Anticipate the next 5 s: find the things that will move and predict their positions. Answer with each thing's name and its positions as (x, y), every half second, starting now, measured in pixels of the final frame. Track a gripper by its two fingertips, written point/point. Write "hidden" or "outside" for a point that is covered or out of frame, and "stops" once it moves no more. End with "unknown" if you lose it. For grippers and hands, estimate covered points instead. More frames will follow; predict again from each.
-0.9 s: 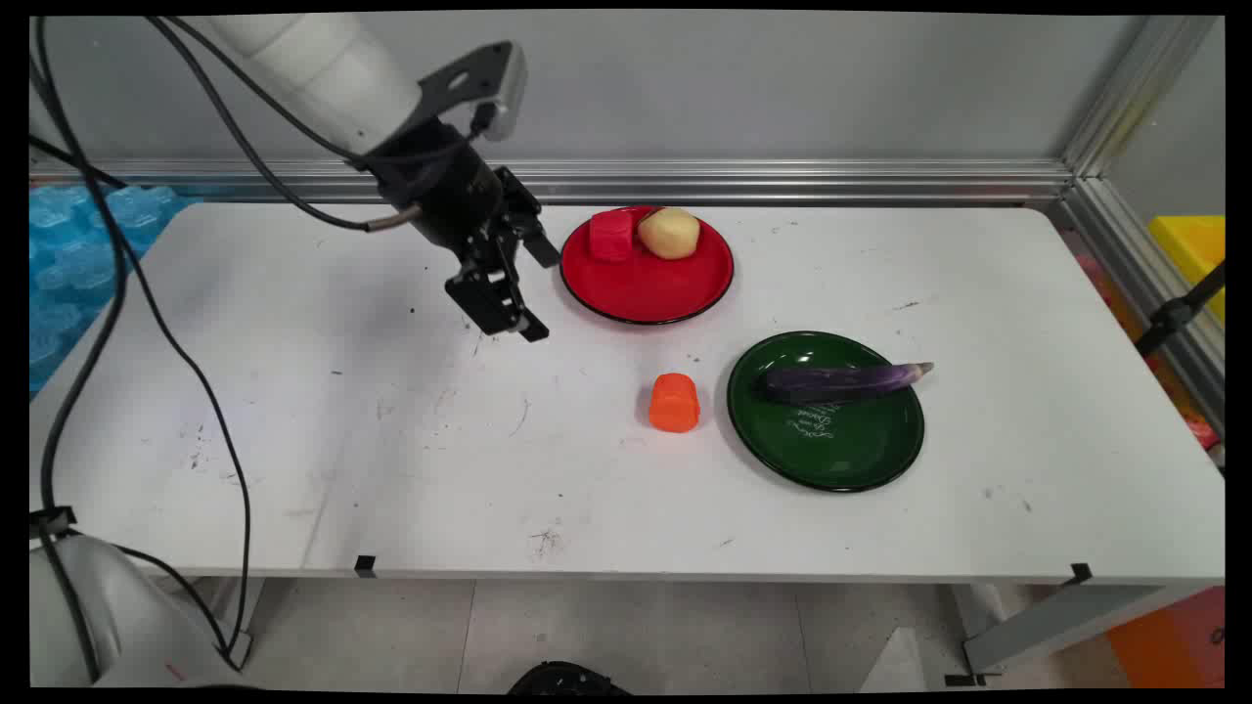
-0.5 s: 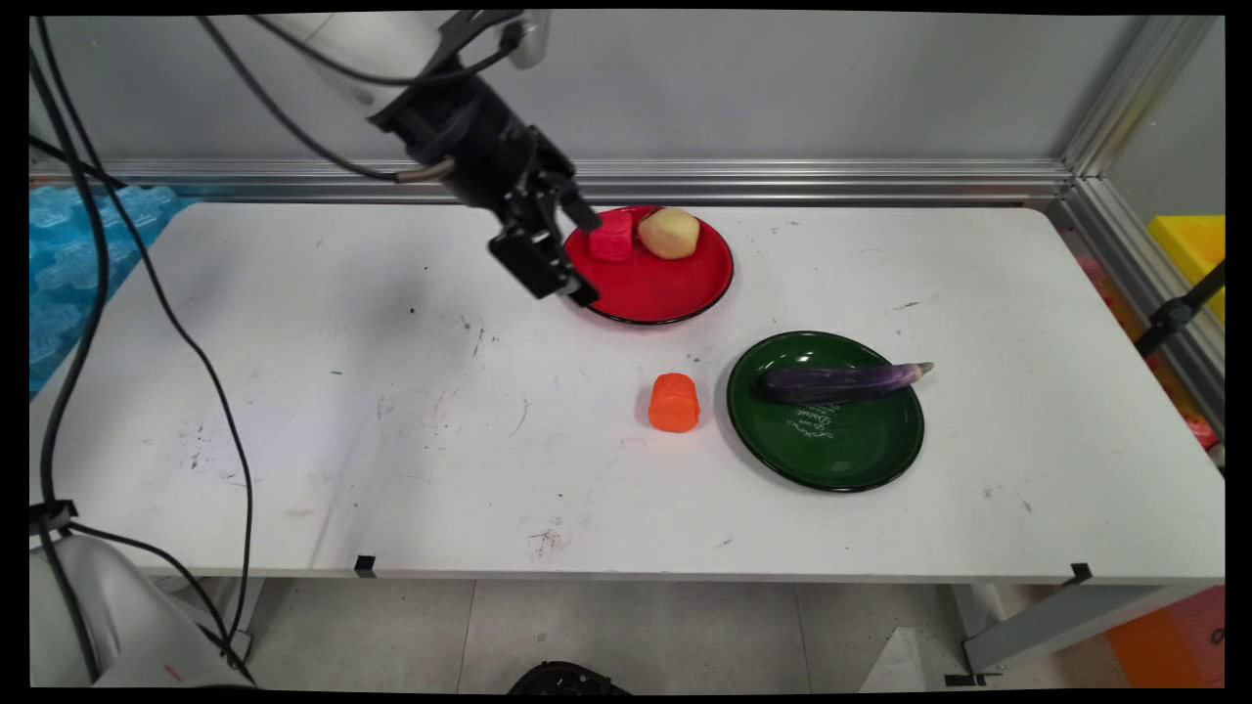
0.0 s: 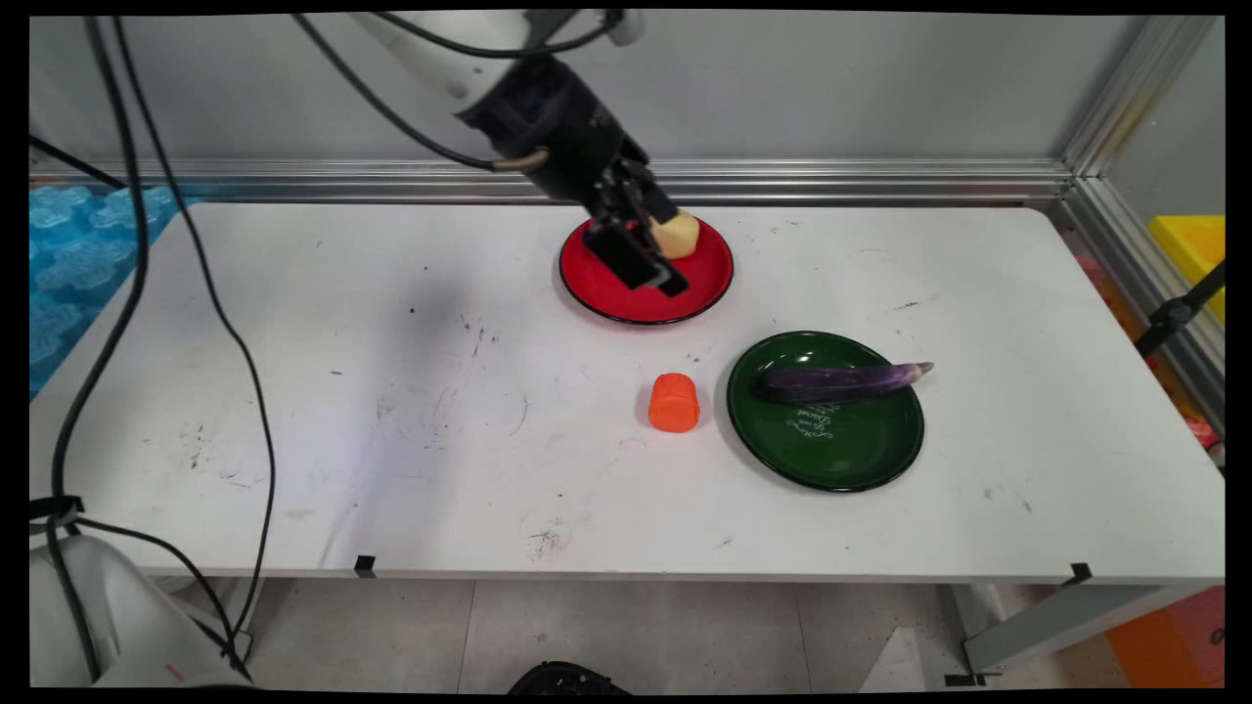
purple eggplant: (839, 383) (839, 383) (839, 383) (839, 383) (839, 383) (840, 383) (833, 379) (814, 368) (794, 356) (739, 376) (680, 416)
black robot gripper: (677, 289)/(667, 215) (765, 306)/(749, 232) (791, 340)/(777, 266) (812, 375)/(800, 301) (811, 397)/(803, 339) (808, 402)/(803, 361) (795, 395)/(792, 364) (768, 386)/(767, 354) (741, 377)/(742, 344) (677, 394)/(683, 359) (614, 427)/(623, 393)

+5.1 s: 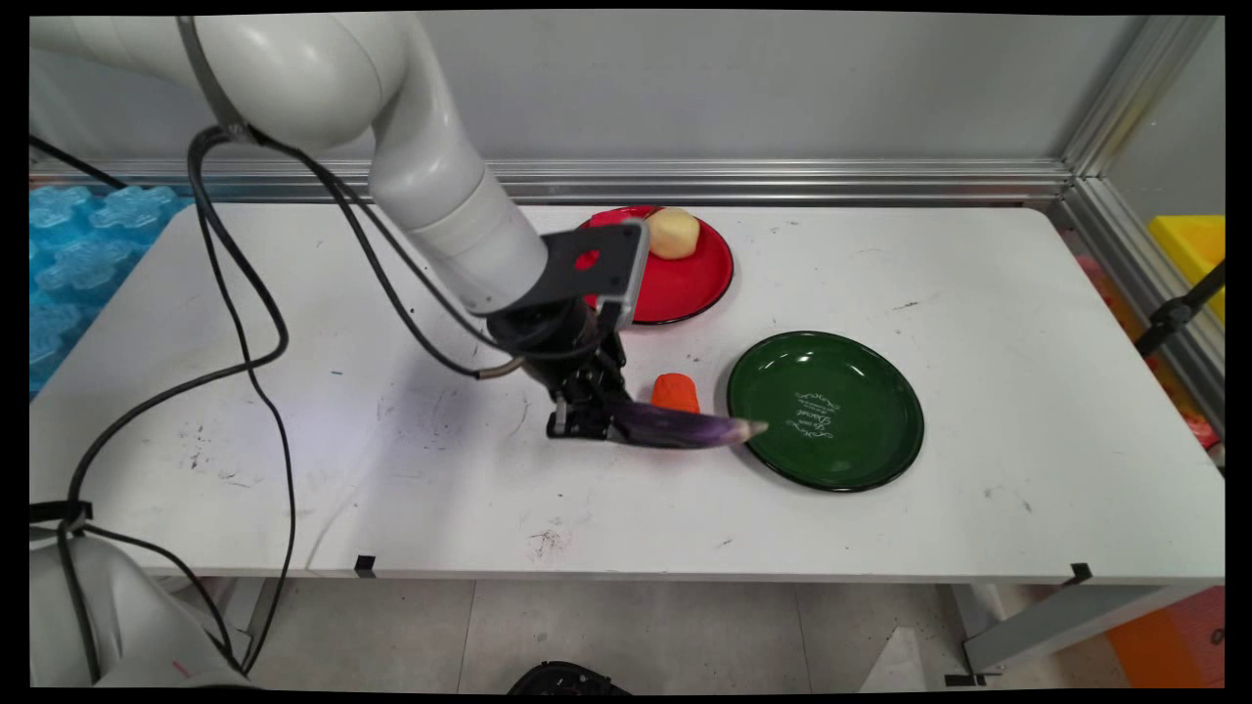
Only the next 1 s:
purple eggplant: (667, 426) (656, 462) (665, 473)
black robot gripper: (601, 436)/(610, 403) (597, 470)/(605, 439) (606, 481)/(614, 450)

